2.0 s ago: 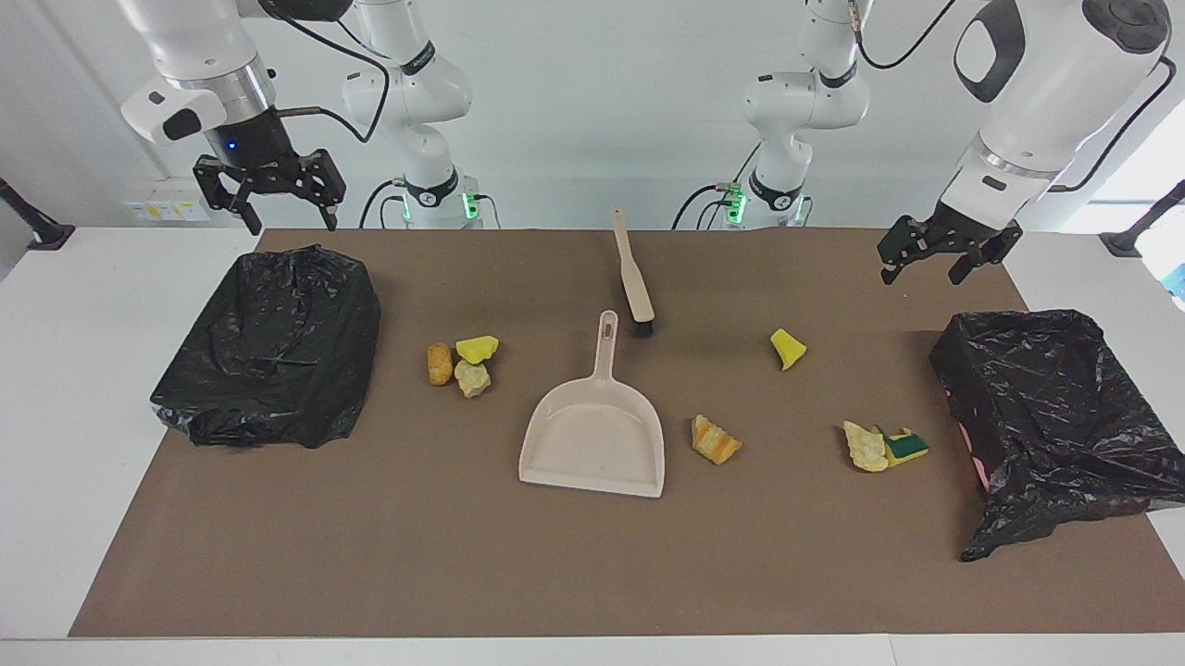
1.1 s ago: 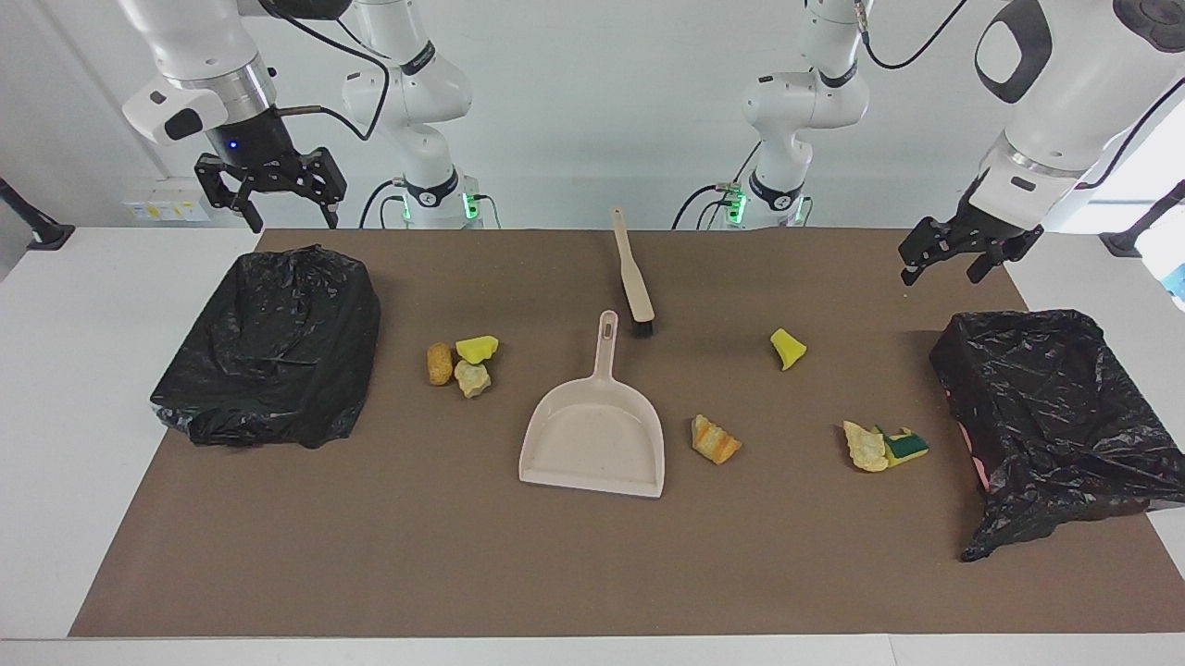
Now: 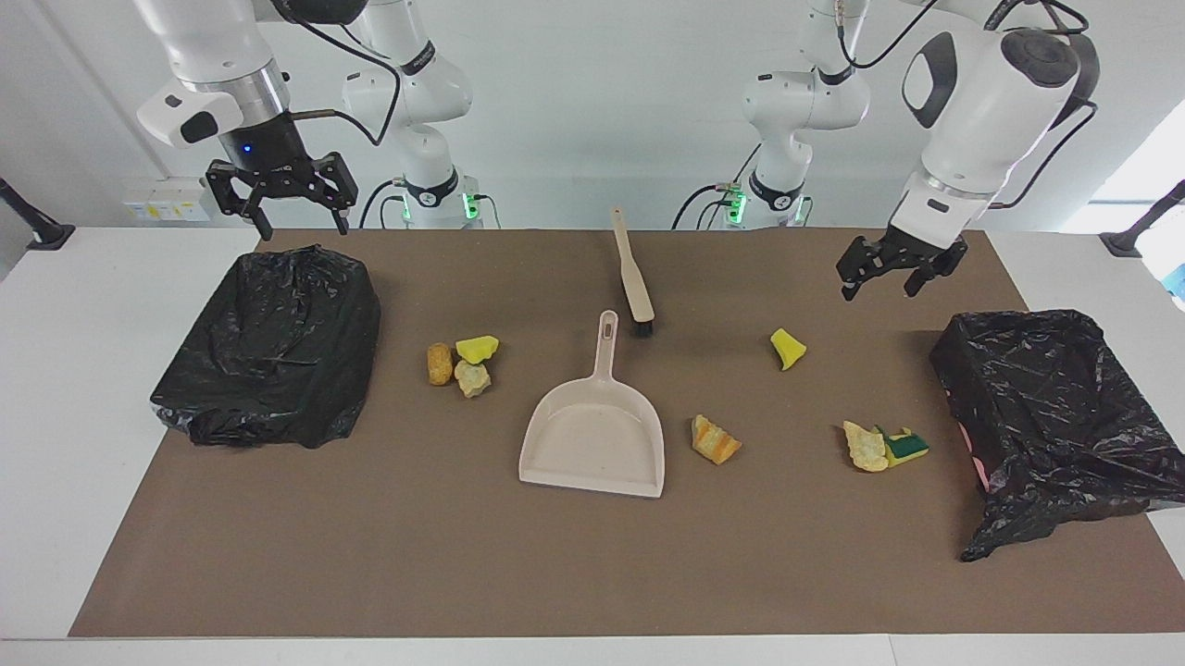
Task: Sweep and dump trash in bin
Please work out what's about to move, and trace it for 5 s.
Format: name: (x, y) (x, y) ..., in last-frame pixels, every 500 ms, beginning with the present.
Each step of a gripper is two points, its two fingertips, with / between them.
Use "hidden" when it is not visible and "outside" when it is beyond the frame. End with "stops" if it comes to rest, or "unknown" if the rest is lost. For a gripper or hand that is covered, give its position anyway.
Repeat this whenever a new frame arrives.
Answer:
beige hand brush: (633, 279) (633, 279) (633, 279) (633, 279) (633, 279) (633, 279) (640, 283) (659, 292) (677, 300) (751, 337) (854, 381)
robot's left gripper: (848, 296)/(906, 292) (761, 297)/(815, 293) (692, 271)/(742, 269) (643, 239)/(691, 240) (611, 247)/(654, 247) (603, 242)/(643, 240) (611, 244)/(633, 242) (616, 245)/(628, 244) (639, 260)/(651, 257) (716, 294)/(728, 291) (824, 335)/(838, 332)
robot's right gripper: (271, 236)/(342, 231) (272, 236)/(342, 232) (272, 237)/(342, 232) (273, 237)/(343, 232) (274, 237)/(344, 232) (274, 237)/(344, 232) (275, 237)/(344, 232) (276, 237)/(345, 232) (291, 237)/(360, 230) (336, 232)/(403, 230) (439, 266)/(499, 266)

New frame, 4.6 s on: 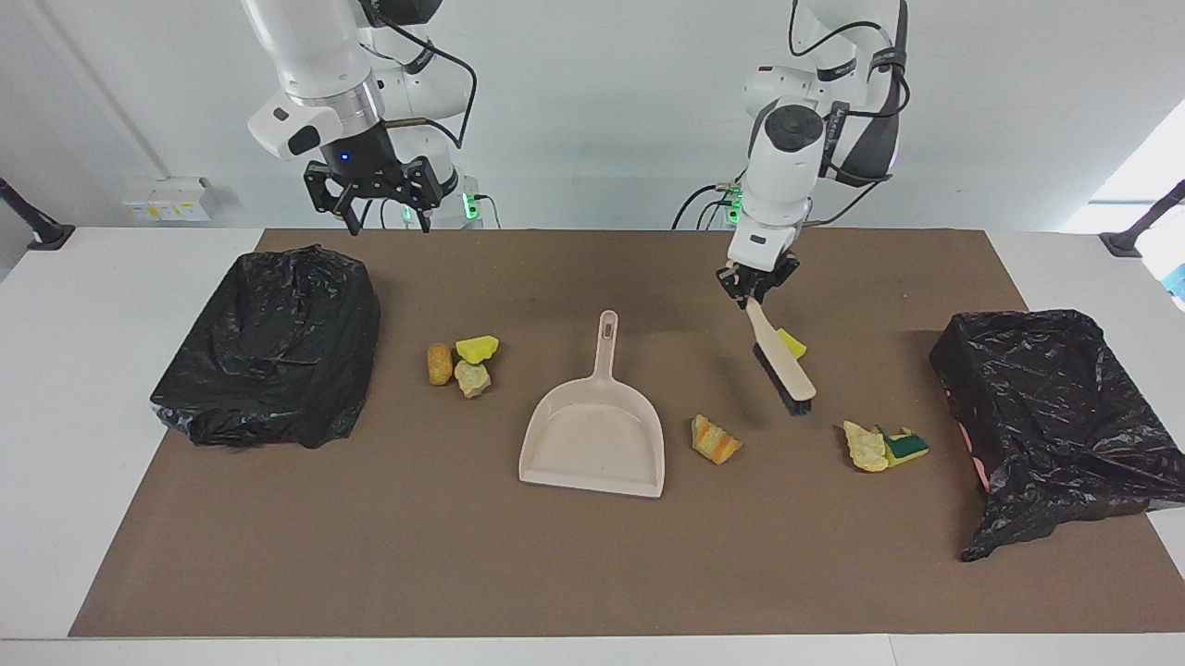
beige dustpan: (594, 422) (594, 422) (594, 422) (594, 422) (594, 423) (613, 420) (607, 418) (598, 411) (605, 397) (609, 392) (613, 384)
beige hand brush: (776, 350) (879, 392) (929, 417) (886, 422) (792, 403) (791, 394) (833, 403) (822, 410) (770, 404) (697, 381) (700, 361)
orange striped bread piece: (715, 438) (715, 438) (715, 438) (715, 438) (712, 438) (689, 435) (689, 435) (689, 435) (677, 430) (648, 428) (642, 426)
large pale bread chunk: (865, 446) (865, 446) (865, 446) (840, 448) (754, 442) (731, 442) (731, 442) (731, 442) (714, 436) (651, 412) (613, 391)
yellow-green sponge piece: (904, 446) (904, 446) (902, 444) (859, 437) (765, 412) (741, 411) (741, 411) (741, 411) (721, 404) (663, 383) (634, 365)
robot's left gripper: (742, 306)/(755, 302) (851, 341)/(865, 339) (916, 369)/(931, 369) (875, 374)/(890, 375) (790, 351)/(804, 354) (783, 342)/(798, 344) (832, 348)/(846, 348) (816, 361)/(830, 363) (768, 356)/(782, 359) (707, 333)/(720, 338) (662, 313)/(674, 317)
robot's right gripper: (354, 231)/(420, 229) (478, 286)/(537, 289) (566, 342)/(618, 349) (586, 352)/(634, 358) (600, 356)/(618, 358) (596, 355)/(612, 354) (556, 355)/(572, 346) (528, 382)/(535, 368) (543, 375)/(548, 361) stops

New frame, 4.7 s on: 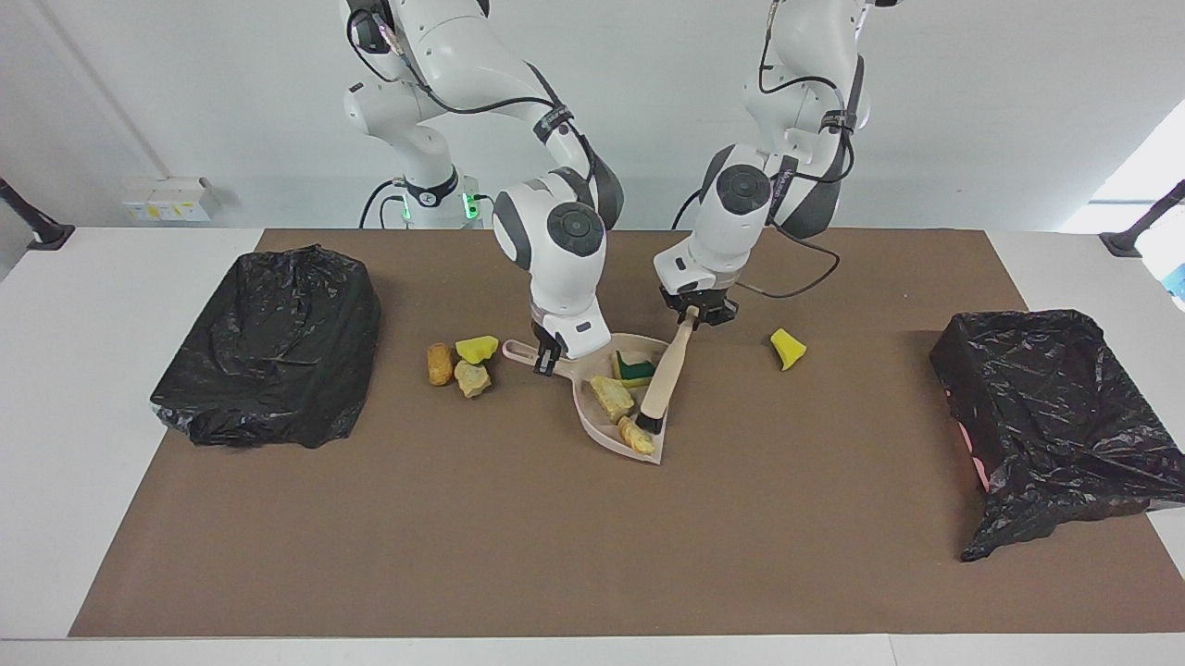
beige dustpan: (609, 392) (616, 379) (624, 364) (631, 349) (629, 348) (628, 349) (625, 352) (616, 357) (577, 353) (506, 337) (413, 328)
beige hand brush: (667, 368) (722, 356) (777, 340) (803, 320) (757, 324) (683, 324) (665, 327) (701, 339) (721, 335) (693, 307) (659, 292)
orange striped bread piece: (635, 435) (647, 420) (660, 403) (669, 386) (667, 385) (660, 387) (654, 391) (645, 397) (598, 396) (506, 385) (399, 377)
large pale bread chunk: (611, 396) (615, 388) (621, 378) (629, 364) (626, 364) (622, 364) (619, 366) (612, 369) (569, 363) (487, 344) (391, 333)
yellow-green sponge piece: (633, 370) (635, 361) (638, 350) (644, 338) (643, 337) (634, 337) (625, 340) (616, 343) (580, 336) (511, 316) (426, 303)
yellow-green sponge piece: (789, 348) (789, 348) (789, 348) (780, 348) (738, 348) (678, 353) (659, 363) (655, 369) (620, 367) (541, 355) (441, 348)
robot's left gripper: (682, 322)/(695, 327) (668, 312)/(682, 314) (751, 296)/(764, 292) (776, 281)/(787, 275) (733, 283)/(745, 281) (670, 279)/(683, 280) (643, 278)/(656, 279) (694, 293)/(707, 293) (712, 292)/(725, 292) (664, 258)/(677, 257) (642, 255)/(654, 254)
robot's right gripper: (545, 372)/(550, 358) (545, 372)/(550, 357) (557, 365)/(558, 350) (569, 353)/(569, 338) (566, 351)/(566, 337) (565, 351)/(565, 337) (561, 352)/(562, 338) (561, 352)/(562, 338) (513, 340)/(518, 325) (407, 301)/(419, 287) (251, 279)/(266, 265)

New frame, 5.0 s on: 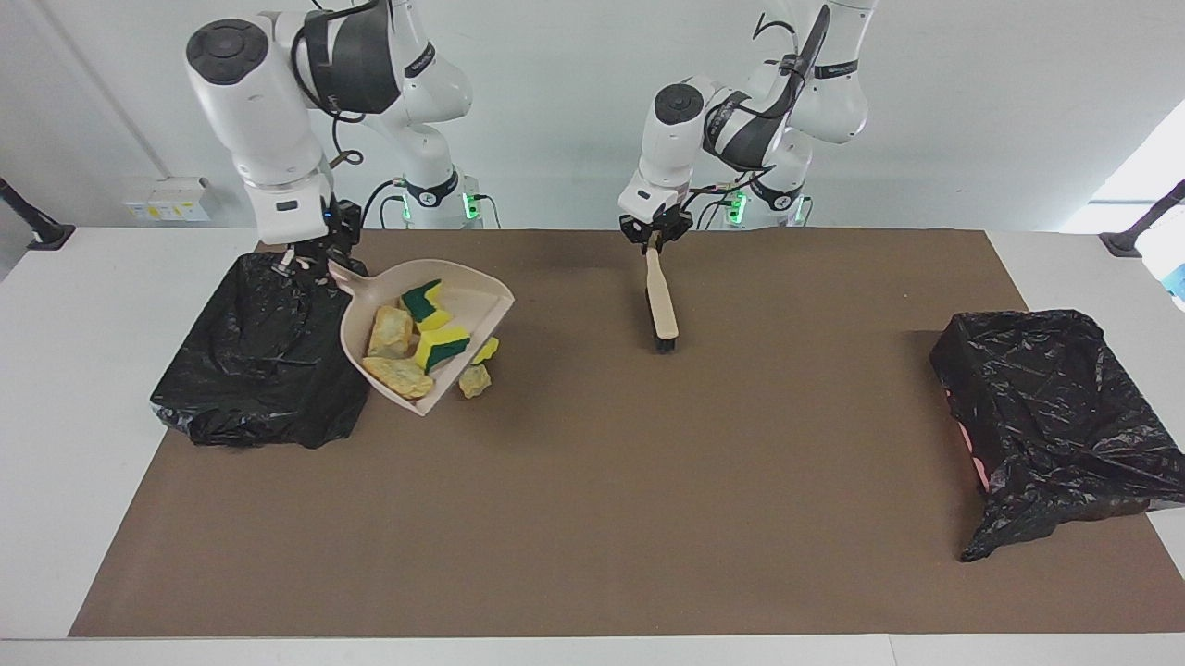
beige dustpan: (413, 327) (216, 303) (209, 285) (200, 276) (195, 279) (206, 272) (219, 265) (270, 275) (374, 302) (493, 347) (608, 406)
orange striped bread piece: (398, 377) (202, 351) (222, 335) (258, 321) (251, 323) (278, 315) (308, 306) hidden (324, 302) stops
large pale bread chunk: (391, 333) (197, 305) (216, 292) (254, 282) (252, 288) (266, 323) (281, 360) (264, 383) (243, 387) stops
yellow-green sponge piece: (426, 303) (236, 281) (237, 268) (264, 257) (270, 272) hidden hidden hidden (270, 289) stops
yellow-green sponge piece: (441, 348) (247, 325) (258, 304) (279, 307) (283, 312) (282, 314) (280, 316) hidden (278, 316) stops
robot's left gripper: (642, 255)/(654, 254) (661, 278)/(702, 269) (755, 302)/(801, 294) (840, 305)/(894, 306) (895, 260)/(955, 264) (896, 254)/(956, 257) (901, 252)/(963, 254) stops
robot's right gripper: (251, 279)/(266, 265) (115, 252)/(131, 239) (116, 249)/(126, 234) (112, 262)/(113, 245) (102, 262)/(102, 245) (103, 254)/(103, 237) (109, 219)/(117, 203) (177, 216)/(192, 204) (308, 234)/(326, 227) (458, 267)/(477, 264) (599, 334)/(617, 334)

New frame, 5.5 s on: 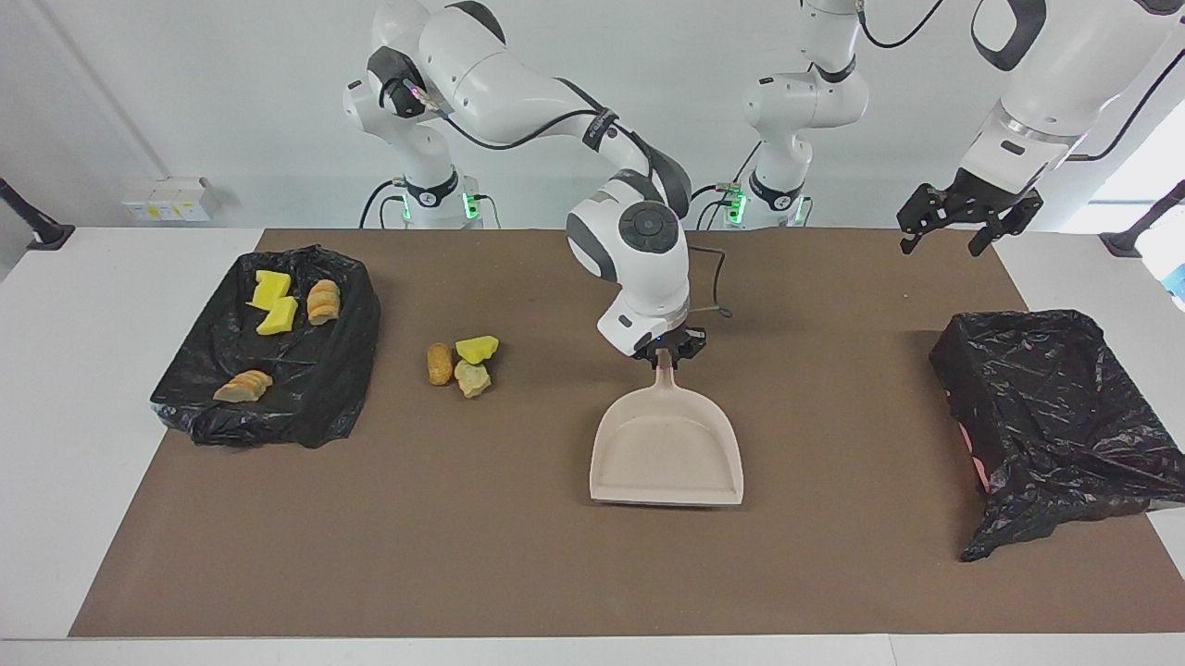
beige hand brush: hidden hidden hidden (655, 292) (655, 292) (655, 292) (655, 292) (654, 292) (645, 292) (615, 292) (537, 299)
robot's right gripper: (655, 366)/(673, 366) (656, 370)/(673, 370) (639, 370)/(686, 370) (626, 332)/(679, 330) (613, 247)/(661, 244) (613, 244)/(656, 239) (619, 247)/(662, 243) (635, 250)/(654, 248) (638, 250)/(649, 249) (608, 243)/(621, 243) (538, 239)/(552, 240)

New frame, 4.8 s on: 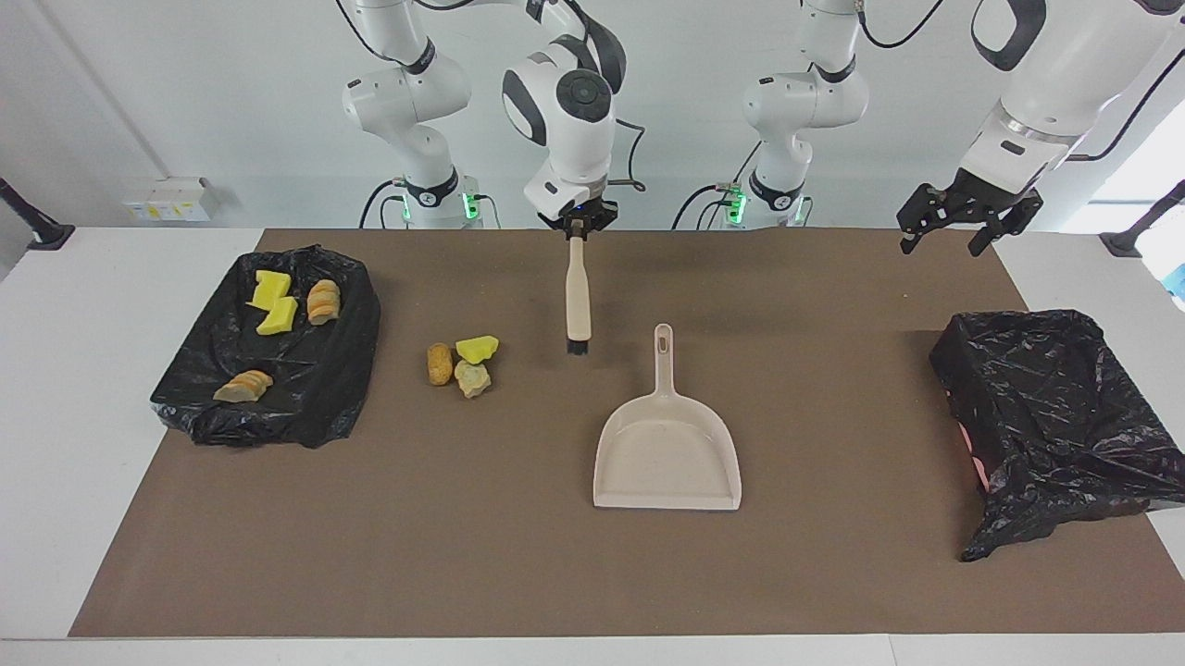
beige dustpan: (667, 438) (667, 438) (667, 438) (667, 438) (667, 438) (667, 438) (667, 438) (667, 438) (667, 438) (670, 442) (683, 457)
beige hand brush: (578, 290) (487, 310) (434, 318) (410, 329) (431, 331) (482, 333) (464, 326) (449, 323) (428, 326) stops
yellow-green sponge piece: (478, 348) (478, 348) (478, 348) (478, 348) (479, 348) (546, 349) (563, 350) stops
small brown bread roll: (439, 363) (439, 363) (439, 363) (439, 363) (450, 363) (504, 356) stops
small pale bread chunk: (472, 379) (472, 379) (472, 379) (472, 379) (479, 381) (516, 381) stops
robot's left gripper: (909, 249)/(972, 251) (909, 249)/(972, 251) (909, 249)/(972, 251) (909, 249)/(972, 251) (909, 249)/(972, 251) (875, 258)/(939, 263) (786, 315)/(846, 321) (675, 361)/(729, 365) (643, 364)/(692, 367) (661, 367)/(678, 368) (709, 383)/(725, 388)
robot's right gripper: (574, 237)/(587, 238) (490, 251)/(504, 254) (435, 262)/(449, 265) (413, 269)/(427, 271) (429, 275)/(443, 277) (476, 280)/(489, 280) (463, 266)/(477, 267) (428, 265)/(443, 266) stops

